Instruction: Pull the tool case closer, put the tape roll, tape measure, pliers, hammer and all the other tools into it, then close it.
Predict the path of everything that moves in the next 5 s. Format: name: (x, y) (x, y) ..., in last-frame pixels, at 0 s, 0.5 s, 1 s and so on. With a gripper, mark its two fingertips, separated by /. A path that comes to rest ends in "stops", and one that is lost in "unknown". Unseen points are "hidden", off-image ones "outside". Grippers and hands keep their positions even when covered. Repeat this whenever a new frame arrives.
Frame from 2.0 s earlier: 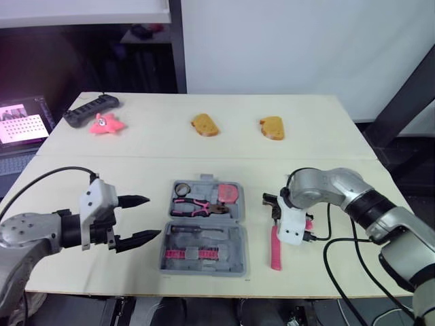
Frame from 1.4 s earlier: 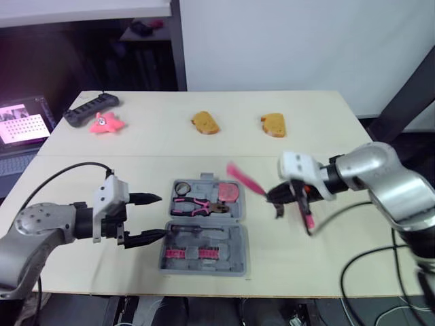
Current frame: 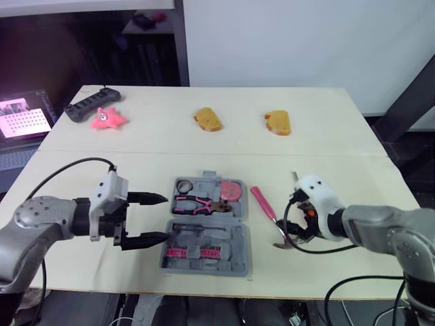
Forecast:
pink-handled hammer: (273, 219) (272, 218) (271, 217) (256, 204) (221, 236) (210, 239) (202, 239) stops
left gripper: (169, 200)/(171, 235) (164, 203)/(167, 239) (160, 207)/(163, 242) (143, 212)/(148, 246) (130, 221)/(137, 255) (124, 231)/(131, 266) (119, 230)/(126, 266) (118, 228)/(126, 264) (123, 225)/(130, 259) (128, 221)/(135, 255) (126, 225)/(133, 259)
right gripper: (277, 223)/(298, 213) (276, 226)/(289, 219) (275, 229)/(280, 225) (266, 211)/(268, 207) (233, 236)/(233, 232) (224, 239)/(224, 235) (216, 240)/(216, 236) (213, 242)/(213, 238) (211, 238)/(211, 235) (208, 234)/(208, 232) (204, 235)/(204, 233)

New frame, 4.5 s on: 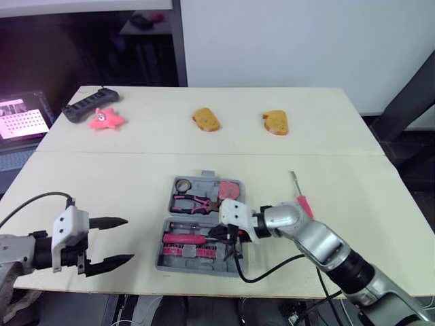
left gripper: (128, 221)/(135, 255) (126, 225)/(133, 259) (124, 230)/(131, 263) (122, 234)/(129, 268) (122, 231)/(129, 265) (117, 216)/(127, 245) (122, 205)/(131, 233) (130, 196)/(137, 225) (138, 187)/(143, 218) (146, 190)/(152, 223) (145, 195)/(151, 229)
right gripper: (208, 234)/(208, 232) (204, 235)/(204, 233) (200, 237)/(200, 234) (196, 238)/(196, 235) (197, 239)/(197, 237) (229, 218)/(231, 207) (258, 210)/(266, 196) (284, 207)/(298, 192) (310, 204)/(331, 188) (297, 197)/(315, 188) (298, 200)/(304, 196)

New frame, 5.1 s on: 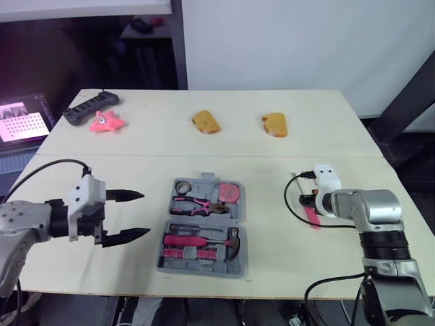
pink-handled screwdriver: (307, 205) (281, 224) (280, 225) (279, 226) (278, 227) (280, 225) (287, 220) (281, 219) stops
left gripper: (145, 196)/(151, 230) (147, 200)/(152, 234) (143, 202)/(150, 236) (140, 204)/(148, 238) (137, 204)/(147, 238) (136, 203)/(147, 236) (141, 199)/(152, 233) (143, 200)/(153, 233) (143, 199)/(152, 232) (143, 194)/(152, 227) (143, 193)/(152, 226)
right gripper: (299, 201)/(302, 198) (273, 219)/(277, 216) (270, 210)/(284, 214) (268, 201)/(290, 211) (268, 207)/(286, 215) (274, 220)/(280, 220) (285, 215)/(290, 217) (274, 219)/(281, 214) (267, 213)/(286, 200) (273, 195)/(293, 181) (273, 218)/(287, 208)

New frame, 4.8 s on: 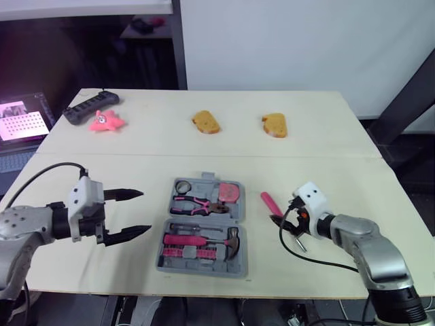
pink-handled screwdriver: (281, 218) (282, 217) (281, 203) (242, 229) (211, 254) (198, 261) (191, 263) stops
left gripper: (143, 194)/(152, 226) (143, 193)/(152, 226) (141, 195)/(150, 228) (135, 214)/(140, 250) (130, 229)/(133, 268) (126, 235)/(128, 275) (124, 231)/(127, 272) (124, 230)/(127, 270) (125, 229)/(128, 269) (126, 226)/(129, 259) (128, 219)/(130, 235)
right gripper: (269, 216)/(289, 202) (279, 222)/(284, 218) (277, 206)/(281, 202) (241, 232)/(242, 228) (211, 257)/(211, 252) (200, 263)/(200, 258) (192, 264)/(192, 259) (188, 263)/(188, 259) (184, 262)/(184, 259) (196, 254)/(196, 251) (230, 234)/(230, 232)

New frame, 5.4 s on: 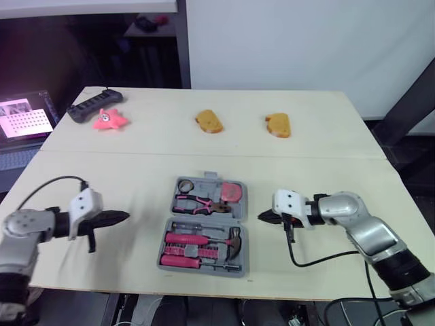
pink-handled hammer: (201, 242) (201, 242) (201, 242) (202, 244) (203, 251) (205, 259) stops
pink-handled screwdriver: (195, 264) (194, 264) (193, 264) (194, 268) (196, 276) (197, 285) stops
grey tool case: (206, 228) (205, 229) (204, 229) (204, 231) (205, 237) (207, 244) (207, 244) (207, 244) (207, 244) (204, 243) (203, 242)
left gripper: (130, 214)/(130, 216) (149, 215)/(149, 217) (169, 216)/(168, 218) (172, 219)/(171, 221) (172, 225)/(172, 228) (174, 232)/(173, 234) (172, 240)/(172, 242) (177, 252)/(177, 254) (192, 272)/(192, 274) (194, 273)/(194, 275) (177, 255)/(177, 258)
right gripper: (258, 218)/(258, 216) (248, 220)/(248, 218) (238, 223)/(238, 221) (235, 224)/(235, 222) (238, 230)/(238, 228) (241, 238)/(241, 236) (248, 230)/(254, 221) (250, 218)/(258, 208) (232, 194)/(236, 197) (223, 194)/(226, 196) (222, 193)/(224, 195)

